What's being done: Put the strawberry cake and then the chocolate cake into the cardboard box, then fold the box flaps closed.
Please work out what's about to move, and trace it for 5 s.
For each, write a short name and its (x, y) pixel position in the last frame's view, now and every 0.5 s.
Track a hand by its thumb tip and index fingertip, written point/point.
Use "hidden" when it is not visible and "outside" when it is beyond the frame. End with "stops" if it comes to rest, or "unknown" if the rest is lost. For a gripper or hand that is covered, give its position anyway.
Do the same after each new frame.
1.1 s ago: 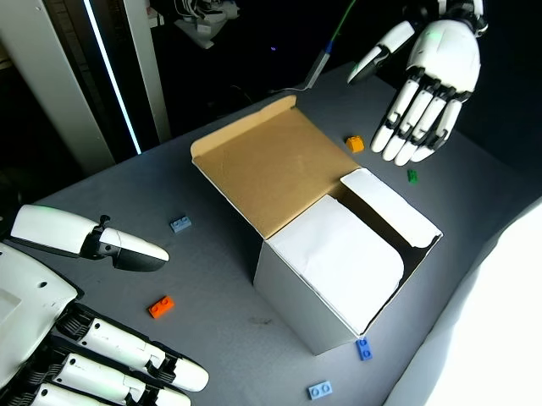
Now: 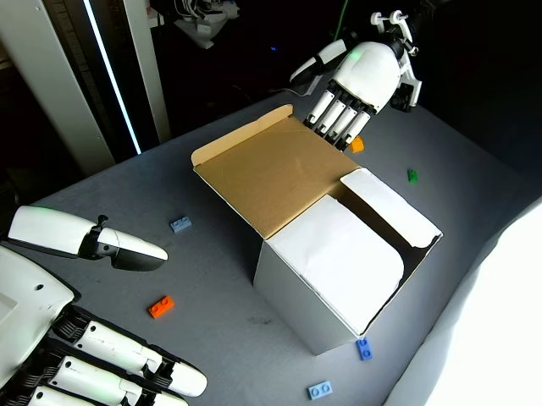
white cardboard box: (317, 228) (327, 232) (336, 236) (346, 241) (352, 250) (351, 256) stops
left robot hand: (164, 258)/(204, 385) (165, 256)/(205, 381) (166, 254)/(206, 378) (167, 253)/(207, 375) (168, 253)/(207, 374) (168, 252)/(208, 373) (168, 251)/(209, 371) (168, 252)/(207, 372) (167, 253)/(206, 373) (166, 252)/(205, 370) (165, 250)/(183, 350)
right robot hand: (292, 82)/(303, 135) (307, 80)/(329, 141) (322, 78)/(354, 146) (337, 81)/(374, 151) (357, 95)/(399, 164) (368, 111)/(420, 180) (362, 115)/(413, 186) (357, 126)/(405, 197) (353, 136)/(397, 207) (356, 140)/(397, 210) (373, 119)/(406, 169)

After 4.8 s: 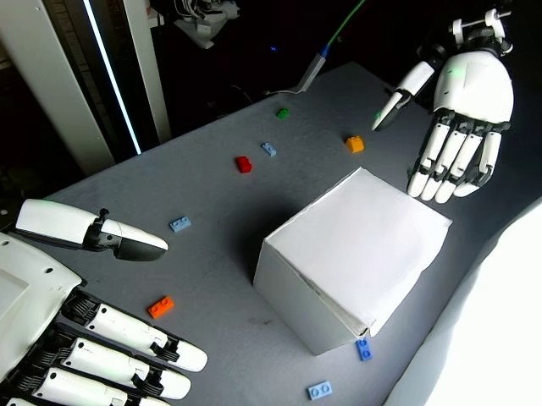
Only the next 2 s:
left robot hand: (165, 249)/(204, 361) (164, 252)/(163, 340) (167, 238)/(158, 315) (148, 232)/(180, 243) (154, 209)/(196, 194)
right robot hand: (374, 129)/(412, 195) (372, 109)/(399, 144) (353, 80)/(378, 110) (359, 71)/(380, 96) (356, 70)/(372, 92)

